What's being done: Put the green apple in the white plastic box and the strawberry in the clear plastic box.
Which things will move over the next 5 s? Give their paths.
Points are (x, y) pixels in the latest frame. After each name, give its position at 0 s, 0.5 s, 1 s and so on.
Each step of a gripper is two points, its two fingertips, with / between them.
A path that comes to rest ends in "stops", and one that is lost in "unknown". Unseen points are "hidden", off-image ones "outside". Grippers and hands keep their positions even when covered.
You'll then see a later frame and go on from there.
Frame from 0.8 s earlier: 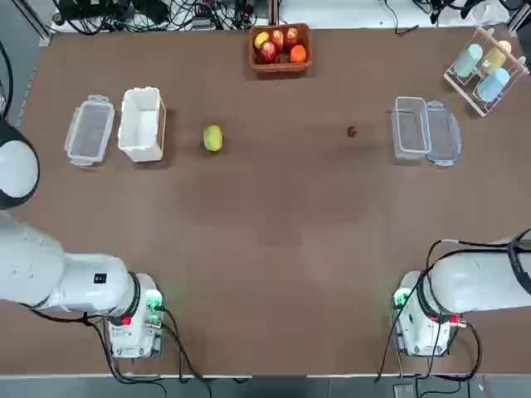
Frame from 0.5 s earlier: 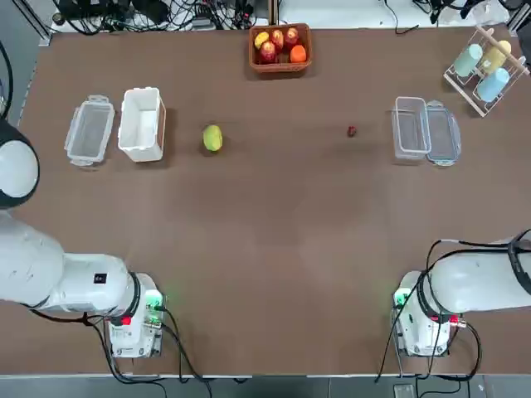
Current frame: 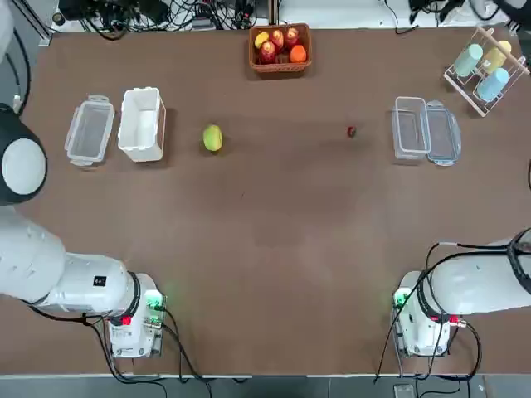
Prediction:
green apple: (213, 138) (213, 138) (213, 138) (213, 138) (213, 138) (213, 138) (213, 136) (185, 108) (154, 110) (140, 120) (146, 123)
red strawberry: (352, 131) (352, 131) (352, 131) (352, 131) (352, 131) (352, 131) hidden hidden hidden (412, 103) (414, 112)
left gripper: (90, 27)/(126, 27) (128, 47)/(164, 43) (161, 80)/(193, 70) (186, 113)/(211, 101) (198, 132)/(218, 117) (205, 143)/(219, 126) (207, 148)/(220, 129) (178, 120)/(192, 100) (146, 123)/(162, 103) (129, 125)/(146, 106) (123, 107)/(143, 89)
right gripper: (412, 23)/(441, 22) (375, 72)/(399, 71) (353, 106)/(372, 105) (346, 124)/(362, 125) (345, 130)/(359, 133) (345, 131)/(357, 134) (347, 132)/(355, 134) (347, 127)/(354, 130) (384, 110)/(391, 112) (409, 105)/(415, 105) (411, 113)/(417, 113)

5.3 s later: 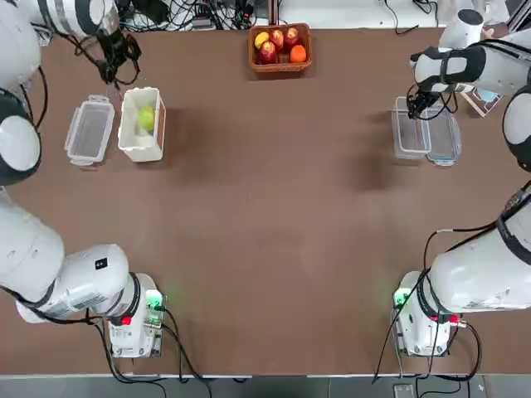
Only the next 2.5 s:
red strawberry: (412, 116) (416, 134) (418, 148) stops
right gripper: (410, 117)/(417, 117) (407, 108)/(423, 106) (402, 94)/(425, 91) (394, 58)/(420, 57) (417, 27)/(446, 27) (435, 23)/(467, 20)

